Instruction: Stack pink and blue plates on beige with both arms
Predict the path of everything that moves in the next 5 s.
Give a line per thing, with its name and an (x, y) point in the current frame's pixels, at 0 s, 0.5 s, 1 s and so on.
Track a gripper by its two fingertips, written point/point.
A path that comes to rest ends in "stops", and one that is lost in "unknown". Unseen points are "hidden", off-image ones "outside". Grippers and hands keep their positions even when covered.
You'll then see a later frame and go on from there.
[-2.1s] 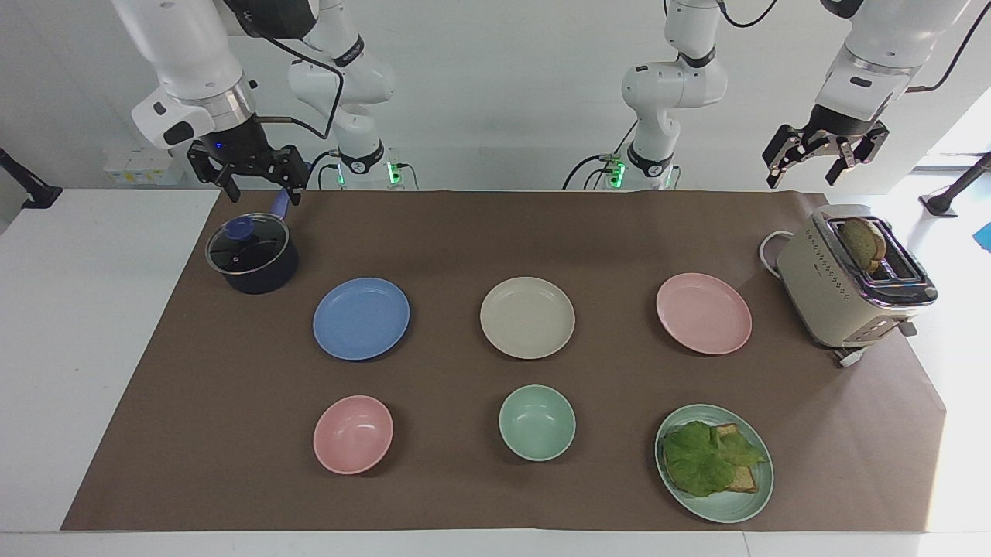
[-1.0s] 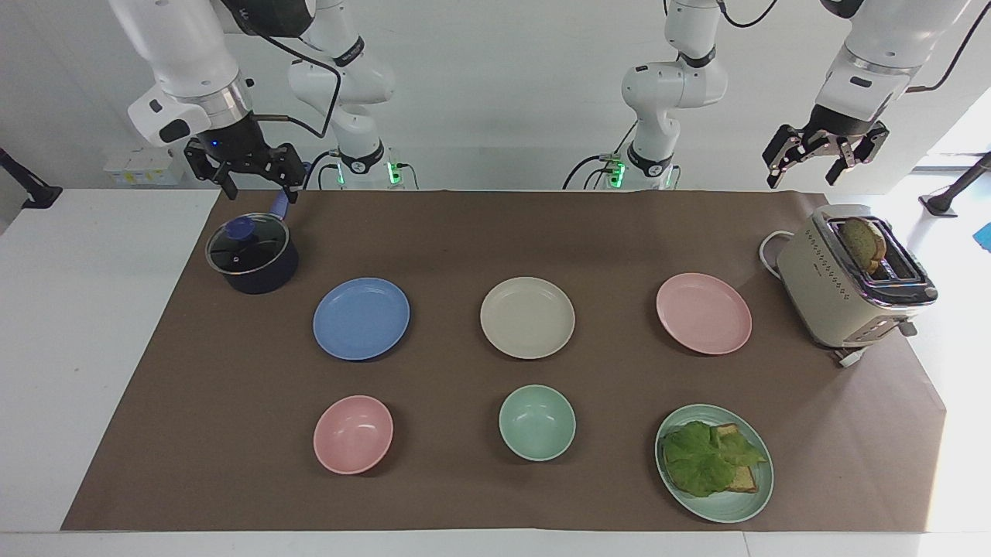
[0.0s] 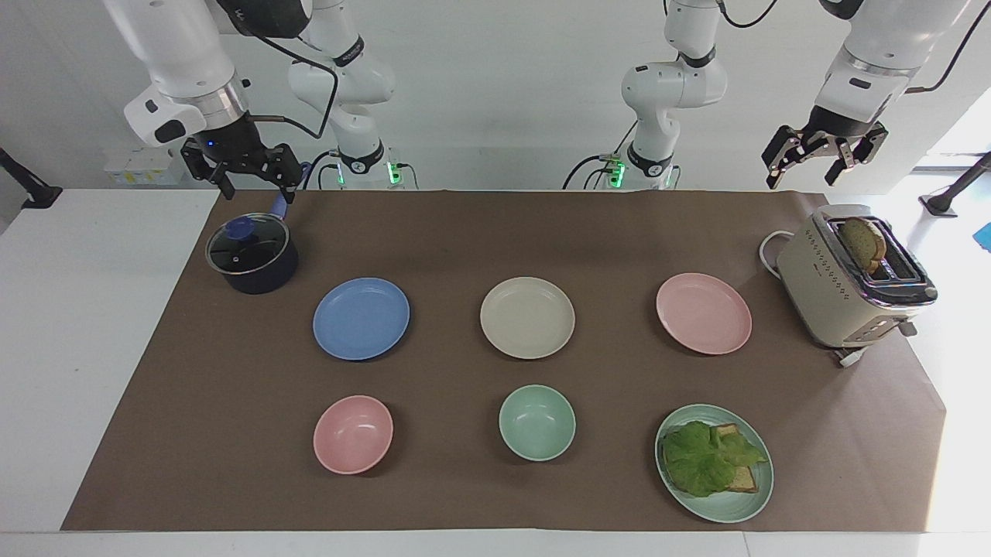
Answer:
pink plate: (703, 313) (703, 313) (703, 313) (703, 313) (703, 313) (699, 308) (694, 302) (655, 277) (571, 276) (533, 301) (528, 316)
right gripper: (771, 187)/(828, 184) (764, 241)/(815, 237) (740, 274)/(766, 269) (722, 292)/(733, 286) (717, 297)/(726, 290) (723, 294)/(726, 286) (732, 288)/(731, 279) (697, 263)/(695, 253) (606, 260)/(603, 250) (571, 281)/(565, 270) (586, 287)/(582, 276)

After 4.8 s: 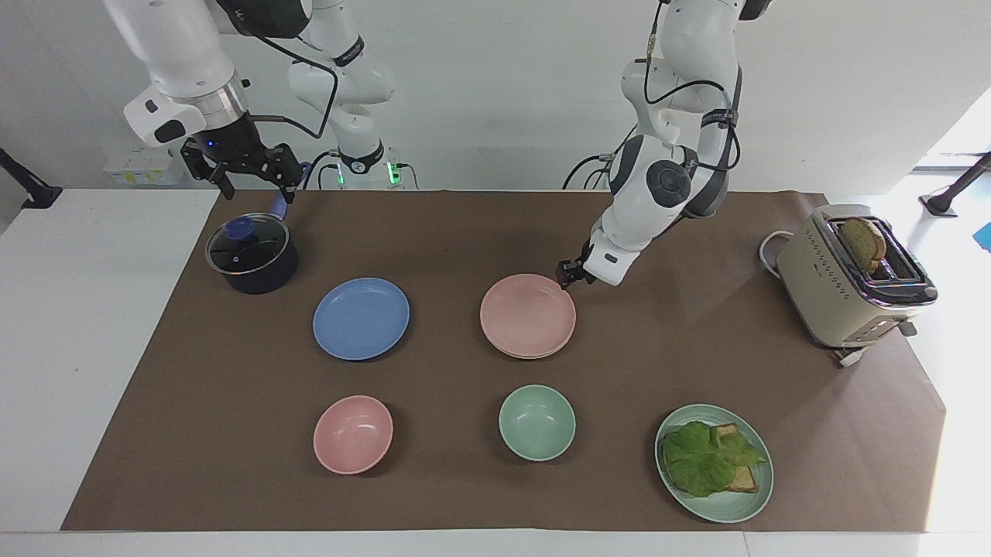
blue plate: (361, 319) (361, 319) (361, 319) (361, 319) (361, 319) (361, 319) (361, 319) (362, 319) (369, 318) (395, 305) (454, 286)
left gripper: (229, 198)/(291, 203) (229, 198)/(291, 203) (227, 205)/(288, 210) (234, 223)/(293, 229) (257, 261)/(311, 265) (282, 290)/(327, 293) (292, 312)/(329, 314) (313, 321)/(331, 316) (325, 319)/(333, 309) (348, 303)/(354, 294) (405, 288)/(411, 278)
right gripper: (564, 288)/(559, 277) (634, 286)/(633, 274) (731, 246)/(775, 241) (775, 220)/(835, 218) (777, 210)/(838, 210) stops

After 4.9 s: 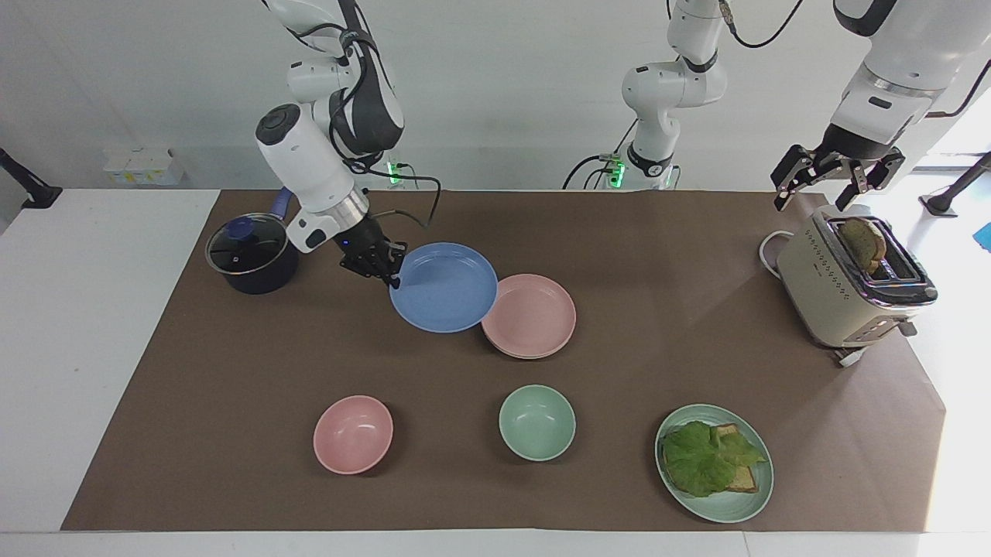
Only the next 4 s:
blue plate: (443, 286) (510, 288) (528, 303) (531, 309) stops
left gripper: (393, 288)/(399, 278) (463, 288)/(469, 278) (484, 303)/(490, 293) (487, 309)/(494, 299) (482, 312)/(492, 306) (468, 316)/(493, 312) (390, 307)/(438, 305) (267, 235)/(321, 243) (229, 208)/(287, 218)

